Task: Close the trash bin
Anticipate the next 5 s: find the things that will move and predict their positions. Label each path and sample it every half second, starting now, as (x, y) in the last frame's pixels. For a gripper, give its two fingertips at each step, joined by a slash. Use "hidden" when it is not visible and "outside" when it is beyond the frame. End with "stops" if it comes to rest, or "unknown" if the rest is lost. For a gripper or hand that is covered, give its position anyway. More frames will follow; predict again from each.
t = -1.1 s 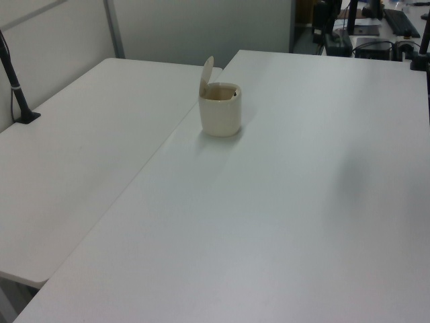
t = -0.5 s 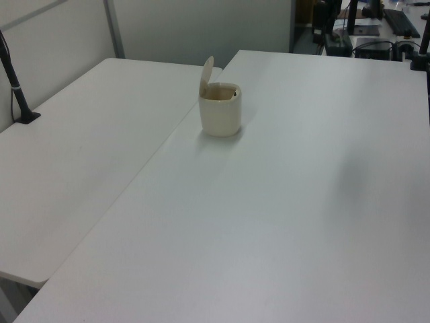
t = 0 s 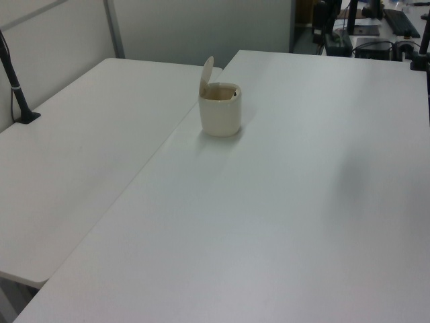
gripper: (327, 34)/(317, 43) (327, 34)/(317, 44) (315, 36)/(300, 44) (277, 40)/(256, 39) (230, 40)/(230, 40) (207, 45)/(207, 45) (199, 55)/(199, 55) (198, 58)/(198, 58) (200, 59)/(200, 58) (205, 60)/(205, 60) (210, 64)/(210, 64)

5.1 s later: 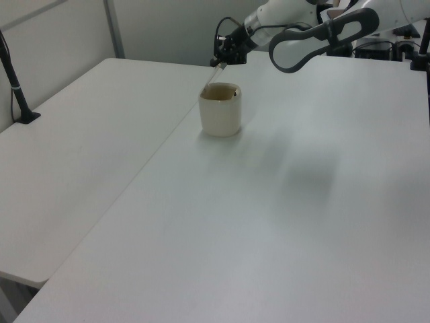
cream trash bin lid: (212, 79) (213, 82) (216, 88) (219, 91) stops
gripper: (212, 64)/(212, 64) (223, 68)/(222, 68) (228, 80)/(228, 80) (231, 89)/(231, 89) (231, 90)/(231, 90) (232, 87)/(232, 87) (257, 63)/(256, 63) (301, 54)/(285, 55) (329, 44)/(307, 51) (327, 42)/(311, 51) (325, 39)/(315, 50)

